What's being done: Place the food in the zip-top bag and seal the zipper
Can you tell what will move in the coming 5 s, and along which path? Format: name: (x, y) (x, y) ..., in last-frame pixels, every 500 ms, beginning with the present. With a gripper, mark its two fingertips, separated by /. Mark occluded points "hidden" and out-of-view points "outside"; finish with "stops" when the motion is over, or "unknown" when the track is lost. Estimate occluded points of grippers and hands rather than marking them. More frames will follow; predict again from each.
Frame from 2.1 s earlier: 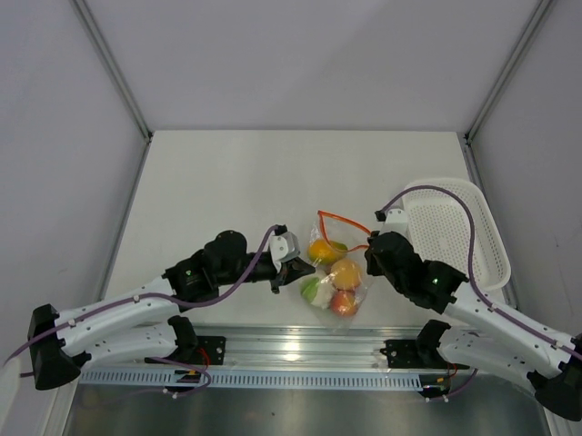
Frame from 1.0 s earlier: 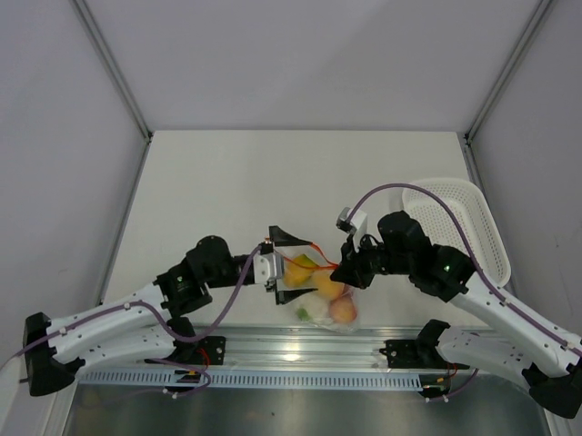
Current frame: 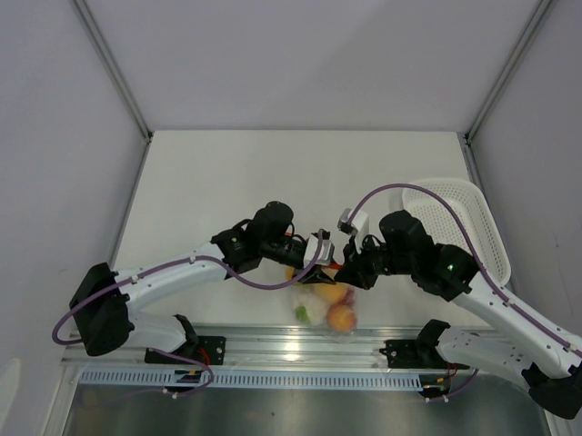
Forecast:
clear zip-top bag of food with orange zipper: (323, 294) (321, 294) (313, 290) (310, 293) (314, 295) (315, 302) (315, 306) (314, 308) (313, 307) (313, 308) (306, 304)
robot's left gripper: (339, 269)/(336, 282) (331, 272)/(331, 272) (320, 271)/(320, 271) (317, 276)/(317, 276) (315, 270)/(317, 277) (317, 254)/(324, 279) (320, 264)/(321, 284) (321, 270)/(321, 287) (321, 275)/(321, 287) (321, 282)/(321, 283) (316, 273)/(317, 274)
robot's right gripper: (335, 277)/(336, 276) (336, 273)/(336, 272) (337, 269)/(347, 260) (329, 266)/(332, 262) (329, 266)/(329, 266) (323, 277)/(323, 277) (319, 287)/(319, 287) (317, 291)/(317, 291) (316, 290)/(316, 290) (317, 288)/(317, 288) (320, 276)/(320, 276)

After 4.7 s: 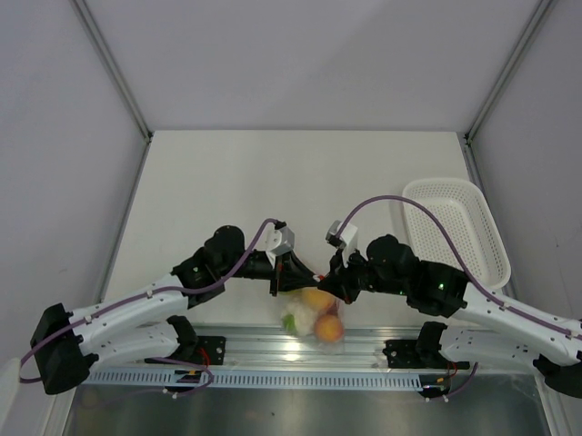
clear zip-top bag of food with orange zipper: (313, 308) (299, 301) (293, 306) (291, 308) (291, 305) (290, 307) (289, 308) (290, 307) (304, 302) (296, 304) (296, 305)
robot's left gripper: (319, 280)/(319, 282) (310, 271)/(310, 273) (309, 279)/(310, 280) (309, 278)/(309, 279) (303, 269)/(303, 270) (302, 270)/(302, 271) (301, 272)/(302, 273) (300, 269)/(301, 270) (298, 262)/(299, 263) (297, 269)/(298, 270) (296, 273)/(296, 274)
robot's right gripper: (318, 284)/(318, 284) (313, 274)/(313, 274) (308, 289)/(309, 285) (309, 278)/(309, 278) (316, 260)/(316, 260) (306, 290)/(315, 268) (303, 280)/(308, 266) (297, 278)/(297, 278) (302, 262)/(302, 262) (298, 277)/(302, 264) (294, 278)/(294, 277)

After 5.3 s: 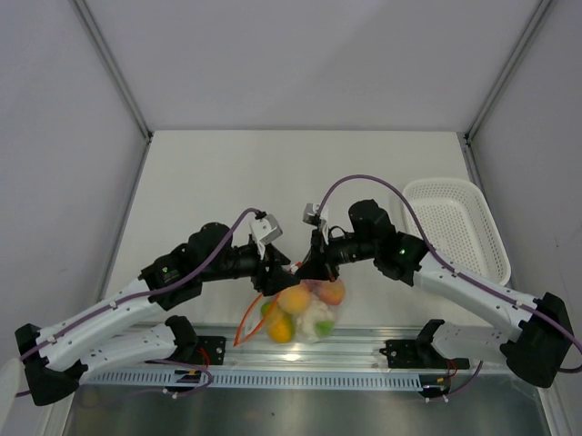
robot's left gripper: (291, 263)/(300, 280) (282, 275)/(286, 282) (287, 281)/(287, 281) (287, 281)/(287, 281) (287, 281)/(287, 281) (284, 267)/(293, 282) (300, 258)/(304, 267) (302, 259)/(304, 264) (305, 259)/(307, 263) (307, 255)/(312, 268) (306, 262)/(308, 267)

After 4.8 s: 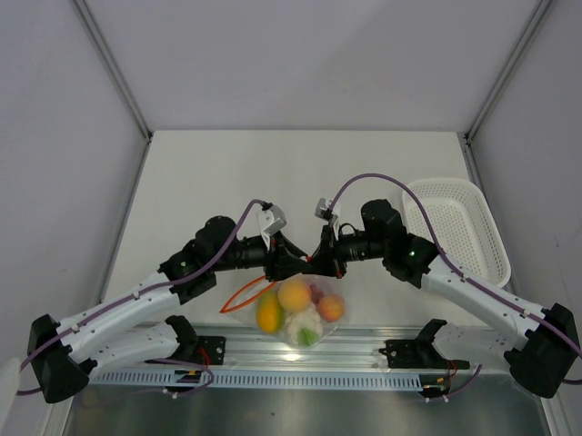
clear zip-top bag of food with orange zipper: (293, 306) (293, 306) (293, 305) (296, 300) (293, 302) (291, 307) (291, 309) (290, 305) (286, 283) (304, 274) (308, 265)
robot's left gripper: (308, 257)/(312, 266) (305, 264)/(305, 267) (303, 262)/(304, 263) (290, 264)/(291, 265) (280, 275)/(280, 276) (283, 280)/(283, 281) (285, 280)/(286, 281) (285, 279)/(286, 280) (280, 271)/(280, 272) (271, 269)/(272, 270) (261, 260)/(262, 261)
robot's right gripper: (301, 270)/(301, 270) (301, 271)/(301, 271) (300, 267)/(300, 267) (300, 258)/(300, 258) (303, 264)/(304, 262) (292, 267)/(296, 249) (290, 283)/(292, 267) (292, 277)/(292, 277) (300, 255)/(300, 255) (325, 235)/(325, 235) (334, 229)/(334, 229)

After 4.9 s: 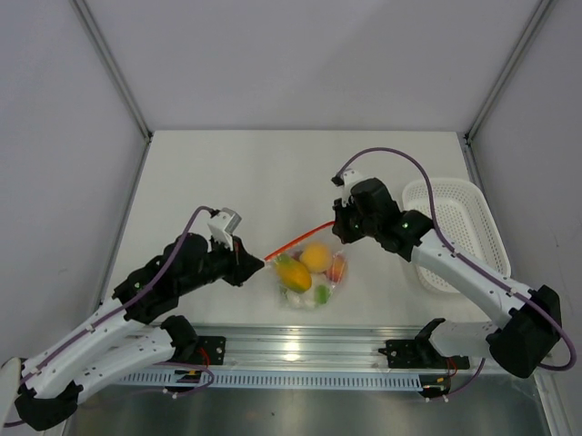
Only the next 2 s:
clear zip-top bag of food with orange zipper: (308, 267) (310, 248) (311, 238) stops
robot's left gripper: (261, 261)/(262, 262) (232, 230)/(263, 235) (246, 241)/(271, 249) (250, 253)/(272, 261) (256, 264)/(274, 270)
robot's right gripper: (335, 229)/(335, 229) (337, 216)/(337, 216) (338, 208)/(363, 204) (360, 207)/(394, 205) (370, 258)/(401, 264)

